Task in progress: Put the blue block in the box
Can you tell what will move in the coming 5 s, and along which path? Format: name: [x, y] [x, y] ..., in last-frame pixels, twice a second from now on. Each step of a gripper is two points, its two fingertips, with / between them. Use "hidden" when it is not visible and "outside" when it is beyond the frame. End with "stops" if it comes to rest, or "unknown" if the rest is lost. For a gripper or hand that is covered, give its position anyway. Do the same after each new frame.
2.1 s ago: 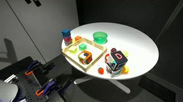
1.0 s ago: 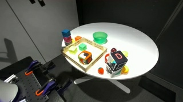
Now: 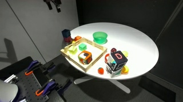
gripper: [59, 13]/[51, 10] [64, 19]/[57, 16] [66, 21]/[58, 19] [66, 21]/[59, 19] [66, 24]/[59, 21] [67, 26]/[60, 24] [69, 29]/[62, 27] [69, 31]/[62, 29] [69, 32]/[62, 31] [68, 33]/[64, 32] [68, 32]/[64, 31]

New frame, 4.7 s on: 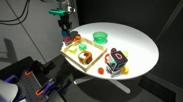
blue block: [66, 33] [69, 32] [72, 31] [76, 32] [78, 34] [82, 36] [85, 39] [89, 42] [90, 45] [91, 47] [91, 48]
gripper: [68, 33]/[64, 32] [70, 31]/[66, 30] [74, 31]/[70, 30] [78, 32]/[74, 31] [80, 34]/[77, 33] [83, 36]/[80, 34] [87, 40]/[84, 37] [91, 43]/[87, 40] [92, 43]/[87, 40] [90, 42]/[84, 38] [86, 38]/[80, 34]

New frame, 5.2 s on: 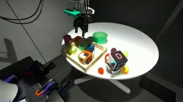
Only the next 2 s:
gripper: [83, 37]/[77, 33] [76, 33]/[70, 30] [71, 28]/[65, 25] [67, 23]/[61, 20] [64, 17]/[58, 14]

